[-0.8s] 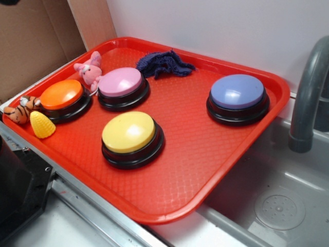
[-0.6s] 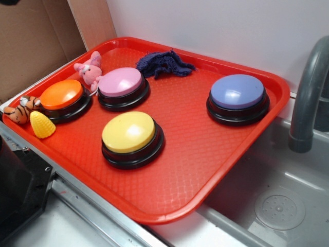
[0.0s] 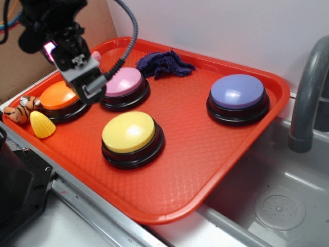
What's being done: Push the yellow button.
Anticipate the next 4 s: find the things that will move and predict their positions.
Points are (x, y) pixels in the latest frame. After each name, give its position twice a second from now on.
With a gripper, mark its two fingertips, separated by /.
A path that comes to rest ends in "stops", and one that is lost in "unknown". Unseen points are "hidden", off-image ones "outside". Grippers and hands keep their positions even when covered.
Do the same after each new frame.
robot's right gripper: (68, 67)/(94, 95) (100, 94)/(123, 119) (120, 113)/(141, 137) (116, 117)/(143, 142) (104, 88)/(130, 112) (97, 70)/(121, 91) (84, 61)/(110, 80) (73, 53)/(98, 72) (67, 49)/(93, 66)

